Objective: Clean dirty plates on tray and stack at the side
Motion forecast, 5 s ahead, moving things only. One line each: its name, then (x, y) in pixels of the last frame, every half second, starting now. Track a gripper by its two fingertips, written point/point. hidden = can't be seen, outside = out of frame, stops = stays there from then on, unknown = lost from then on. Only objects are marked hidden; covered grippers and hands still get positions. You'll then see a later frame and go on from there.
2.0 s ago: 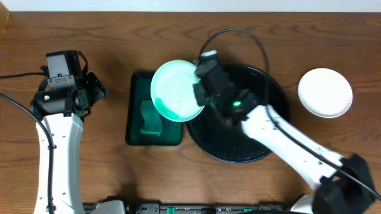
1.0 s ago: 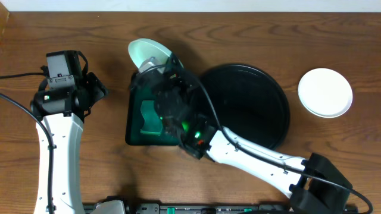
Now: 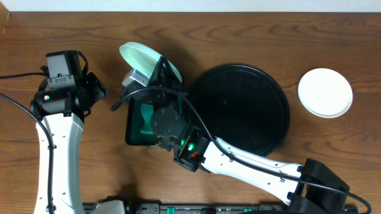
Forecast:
pale green plate: (151, 65) (150, 67) (150, 67) (149, 67) (149, 67) (149, 67) (155, 69) (171, 69) (186, 68) (217, 70) (269, 78)
robot's right gripper: (163, 60)/(163, 60) (162, 61)/(162, 61) (162, 61)/(162, 61) (162, 61)/(162, 61) (163, 61)/(163, 61) (164, 62)/(164, 62) (176, 68)/(176, 68) (184, 80)/(184, 80) (192, 74)/(192, 74) (250, 64)/(250, 64) (318, 73)/(318, 73)

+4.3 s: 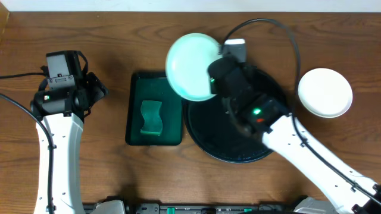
pale green plate: (196, 67) (248, 75) (300, 83) (340, 90) (332, 91) (324, 92) stops
robot's right gripper: (225, 63)/(225, 63) (292, 68)/(292, 68) (357, 86)/(357, 86) (366, 103)/(366, 103) (356, 106)/(356, 107) (339, 94)/(358, 110) (309, 84)/(335, 94) (281, 83)/(310, 83) (281, 84)/(310, 84) (281, 84)/(310, 84) (282, 82)/(312, 81)

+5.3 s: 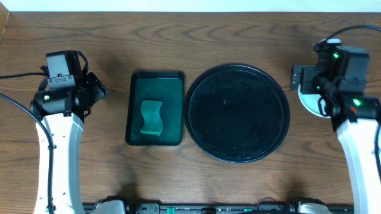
robot's right gripper: (292, 70)/(327, 69) (306, 66)/(347, 65) (286, 89)/(325, 82) (294, 76)/(340, 67) (318, 97)/(375, 86) (303, 120)/(351, 113) (298, 114)/(341, 112) (288, 115)/(326, 112) (280, 122)/(314, 119) (281, 122)/(315, 120) (288, 120)/(321, 122)

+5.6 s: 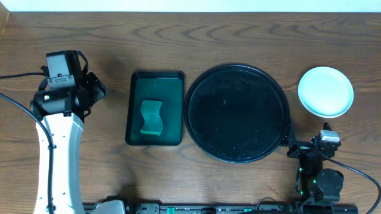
robot's left gripper: (72, 102)/(94, 87) (72, 102)/(94, 87) (70, 101)/(93, 86) (39, 119)/(66, 99) (27, 150)/(56, 130) (44, 192)/(73, 176) (59, 188)/(85, 174) (53, 127)/(72, 123) (72, 118)/(88, 116) (90, 120)/(105, 112) (97, 127)/(116, 117)

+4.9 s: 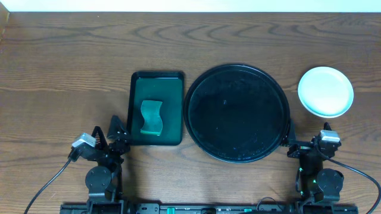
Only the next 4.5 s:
robot's left gripper: (98, 127)/(115, 117) (98, 126)/(120, 118) (102, 124)/(126, 119) (104, 123)/(129, 120) stops

